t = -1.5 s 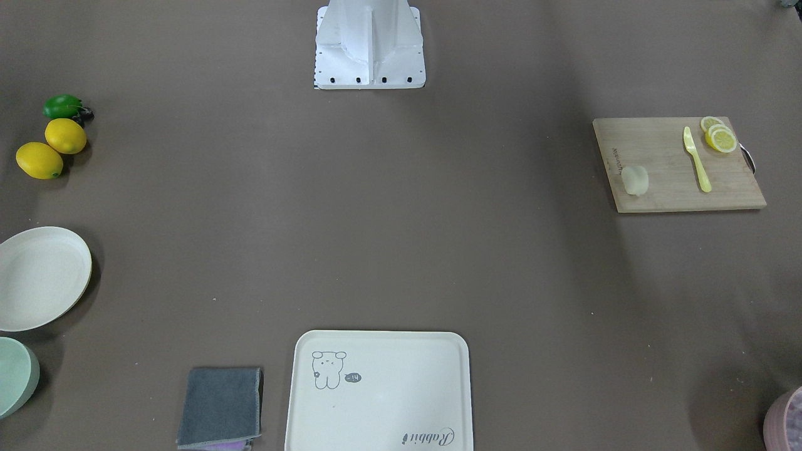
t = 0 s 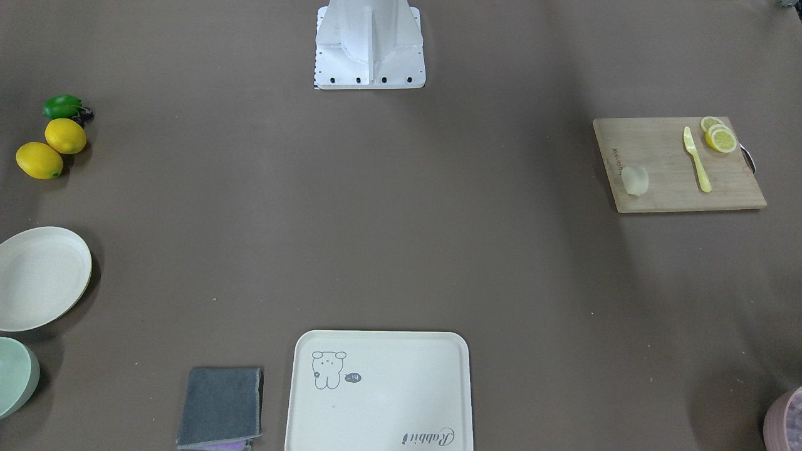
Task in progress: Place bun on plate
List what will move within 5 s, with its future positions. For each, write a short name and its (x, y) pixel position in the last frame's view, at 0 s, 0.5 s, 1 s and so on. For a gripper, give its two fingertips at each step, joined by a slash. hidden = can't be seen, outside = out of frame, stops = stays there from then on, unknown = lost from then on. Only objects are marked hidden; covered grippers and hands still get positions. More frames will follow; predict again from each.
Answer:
robot's right gripper: outside outside outside outside outside outside outside outside (3, 253)/outside (18, 252)/outside (19, 249)/outside

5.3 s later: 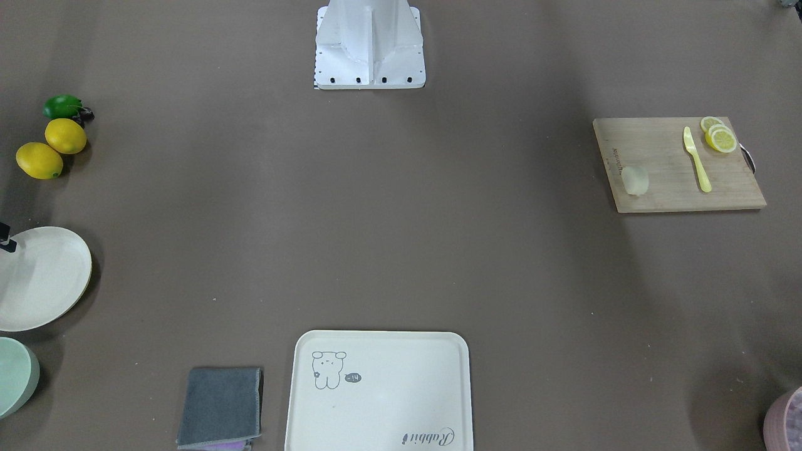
round white plate: (35, 278) (38, 256) (55, 252) (80, 258) (189, 243) (312, 223) (340, 217) (368, 210) (377, 211) stops
robot's left gripper: outside outside outside outside outside outside/(799, 181) (740, 188)/(701, 184) (696, 188)/(657, 185) (686, 187)/(647, 183) (677, 186)/(637, 184) (670, 178)/(630, 176)
robot's right gripper: (18, 250)/outside (11, 255)/outside (6, 259)/(3, 259) (21, 258)/(19, 259) (148, 241)/(146, 241) (264, 222)/(262, 222) (318, 201)/(316, 201) (331, 200)/(329, 201) (335, 205)/(328, 206) (335, 209)/(301, 212) (314, 213)/(270, 214)

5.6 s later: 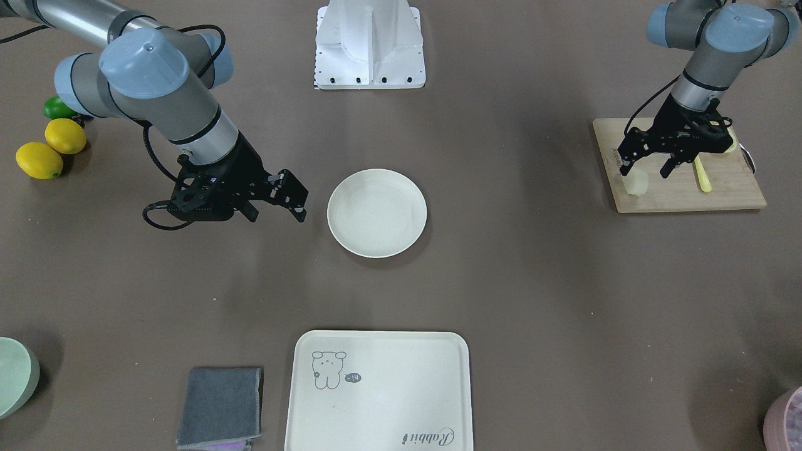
pale steamed bun: (635, 180) (635, 180) (635, 180) (627, 186) (612, 195) (598, 204) (548, 203) (472, 196) (396, 188) (381, 193) (380, 195)
robot's left gripper: (657, 177)/(622, 174) (651, 177)/(622, 175) (647, 179)/(625, 178) (643, 181)/(630, 180) (652, 182)/(639, 181) (628, 195)/(615, 193) (538, 207)/(523, 206) (442, 185)/(427, 184) (396, 184)/(382, 183) (386, 191)/(372, 190) (394, 194)/(367, 192)
robot's right gripper: (291, 222)/(246, 222) (285, 227)/(240, 226) (283, 229)/(238, 228) (282, 228)/(237, 227) (266, 216)/(220, 214) (159, 212)/(111, 205) outside outside outside stops

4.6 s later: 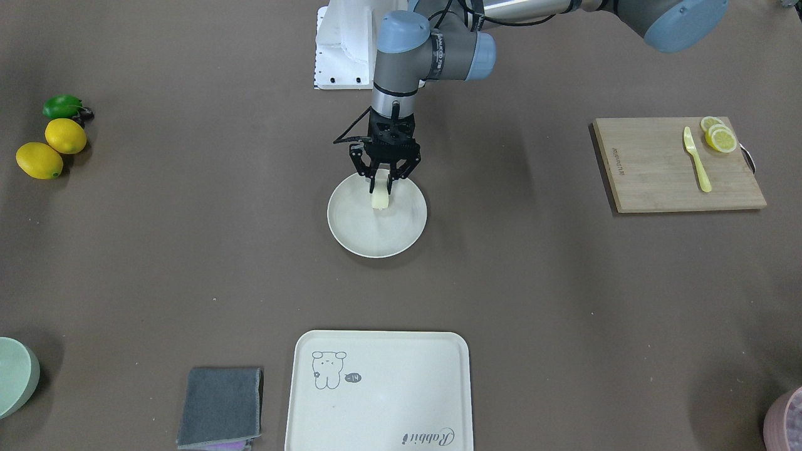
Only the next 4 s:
robot's left gripper: (387, 193)/(372, 191) (398, 194)/(364, 191) (462, 222)/(414, 217) (596, 271)/(541, 265) (734, 277)/(678, 281) outside outside outside outside

